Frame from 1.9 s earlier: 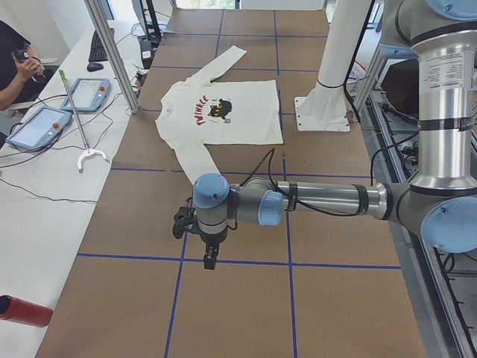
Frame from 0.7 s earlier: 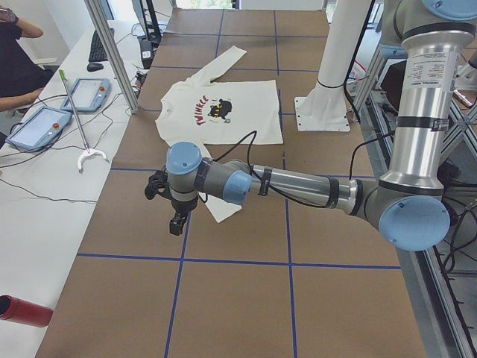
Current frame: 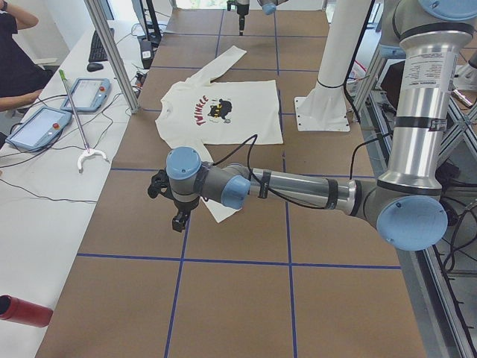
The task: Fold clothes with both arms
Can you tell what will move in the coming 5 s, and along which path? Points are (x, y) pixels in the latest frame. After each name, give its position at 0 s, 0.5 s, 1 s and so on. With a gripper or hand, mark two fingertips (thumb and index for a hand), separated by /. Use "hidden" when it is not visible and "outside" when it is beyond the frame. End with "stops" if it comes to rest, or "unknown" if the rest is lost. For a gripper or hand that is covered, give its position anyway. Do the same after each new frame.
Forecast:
hand on the left: (39, 91)/(45, 93) (39, 91)/(45, 93) (39, 91)/(45, 93) (39, 91)/(45, 93) (37, 86)/(44, 88) (35, 80)/(44, 82) (33, 76)/(44, 78) (33, 75)/(45, 77) (33, 73)/(47, 77) (27, 93)/(39, 98) (18, 120)/(29, 127)
robot's right gripper: (241, 36)/(241, 30) (238, 45)/(238, 39) (238, 50)/(238, 43) (240, 51)/(240, 44) (241, 52)/(240, 45) (241, 52)/(240, 47) (240, 52)/(239, 49) (238, 49)/(238, 49) (231, 50)/(231, 50) (208, 57)/(208, 57) (186, 69)/(186, 69)

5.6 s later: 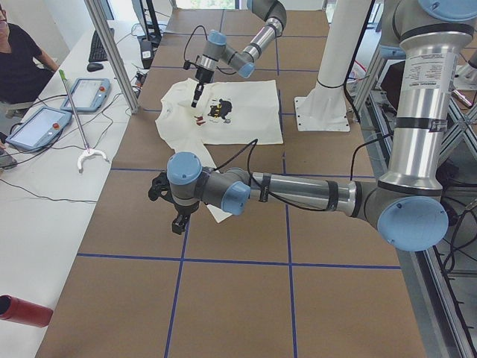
hand on the left: (7, 155)/(16, 164) (7, 162)/(14, 167) (6, 163)/(13, 168) (12, 148)/(18, 154) (22, 121)/(28, 125) (33, 96)/(39, 99) stops
robot's left gripper: (182, 229)/(194, 206) (182, 230)/(194, 207) (182, 229)/(194, 206) (180, 224)/(190, 202) (198, 217)/(201, 195) (228, 212)/(223, 193) (230, 218)/(223, 200) (226, 220)/(220, 203) (227, 224)/(222, 207) stops
robot's right gripper: (193, 107)/(193, 107) (196, 115)/(196, 115) (200, 122)/(201, 119) (202, 116)/(205, 111) (202, 91)/(206, 82) (214, 63)/(214, 53) (220, 52)/(220, 43) stops

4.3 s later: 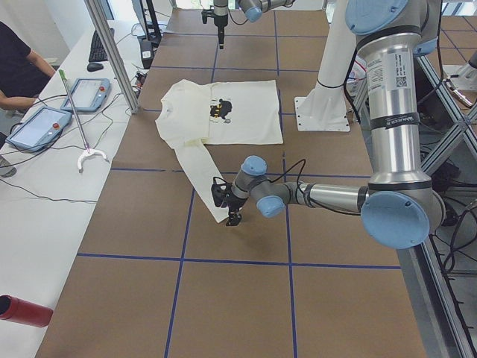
robot's left gripper: (228, 225)/(223, 208) (227, 224)/(223, 207) (227, 223)/(224, 208) (226, 220)/(224, 212) (225, 215)/(225, 214) (226, 218)/(224, 210) (229, 222)/(224, 204) (230, 222)/(226, 204) (229, 220)/(226, 208) (228, 216)/(227, 210) (227, 202)/(227, 201)

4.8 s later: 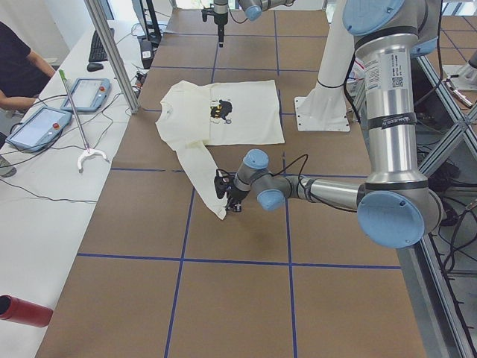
cream long-sleeve shirt with black cat print: (215, 124) (215, 122) (215, 120) (216, 116) stops
robot's left gripper: (227, 208)/(227, 208) (225, 179)/(225, 178) (210, 129)/(209, 128) (199, 86)/(199, 86) (190, 69)/(190, 68) (198, 71)/(198, 70) (204, 79)/(203, 70) (206, 89)/(207, 75) (214, 109)/(217, 96) (226, 123)/(231, 110) (228, 123)/(234, 109)
robot's right gripper: (221, 47)/(221, 39) (224, 46)/(224, 38) (230, 43)/(230, 35) (233, 41)/(233, 33) (234, 39)/(234, 32) (233, 39)/(234, 32) (233, 39)/(233, 32) (234, 41)/(235, 33) (245, 55)/(246, 47) (262, 76)/(264, 68) (270, 84)/(271, 76)

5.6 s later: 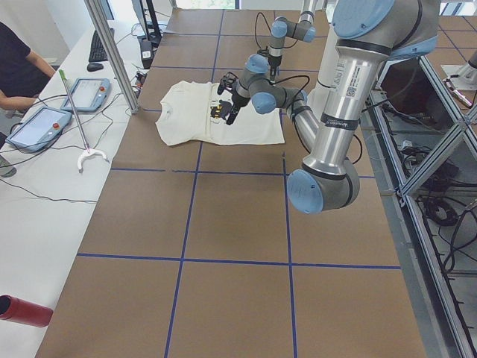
cream long-sleeve shirt with black cat print: (218, 113) (218, 113) (218, 113) (219, 113) (219, 113) (219, 113) (219, 113) (219, 112) (220, 112) (229, 110) (241, 107)
robot's left gripper: (228, 124)/(234, 110) (228, 125)/(234, 111) (246, 134)/(245, 118) (274, 142)/(270, 129) (284, 147)/(279, 136) (285, 149)/(281, 138) (284, 147)/(281, 140) (282, 140)/(282, 139) (280, 135)/(280, 135) (287, 129)/(287, 128) (306, 118)/(306, 117)
robot's right gripper: (271, 86)/(272, 80) (271, 83)/(271, 83) (270, 80)/(270, 80) (270, 79)/(270, 79) (270, 79)/(270, 79) (269, 79)/(269, 78) (269, 79)/(269, 78) (268, 78)/(268, 78) (269, 78)/(269, 78) (276, 72)/(277, 72) (295, 61)/(295, 61)

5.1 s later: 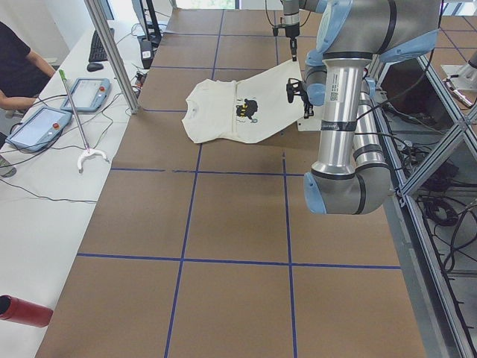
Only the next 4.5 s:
cream long-sleeve shirt with black cat print: (244, 107) (237, 108) (230, 109) (223, 110) (220, 110) stops
robot's left gripper: (307, 117)/(307, 116) (299, 108)/(299, 108) (274, 106)/(274, 105) (245, 110)/(245, 110) (222, 119)/(222, 118) (208, 131)/(208, 130) (201, 130)/(201, 130) (197, 130)/(197, 129) (196, 131)/(196, 131) (196, 130)/(196, 124)
robot's right gripper: (296, 61)/(296, 60) (284, 60)/(284, 60) (257, 57)/(257, 57) (235, 54)/(235, 54) (218, 59)/(219, 59) (208, 65)/(208, 65) (203, 70)/(203, 70) (203, 72)/(203, 72) (203, 72)/(203, 72) (203, 73)/(208, 70)

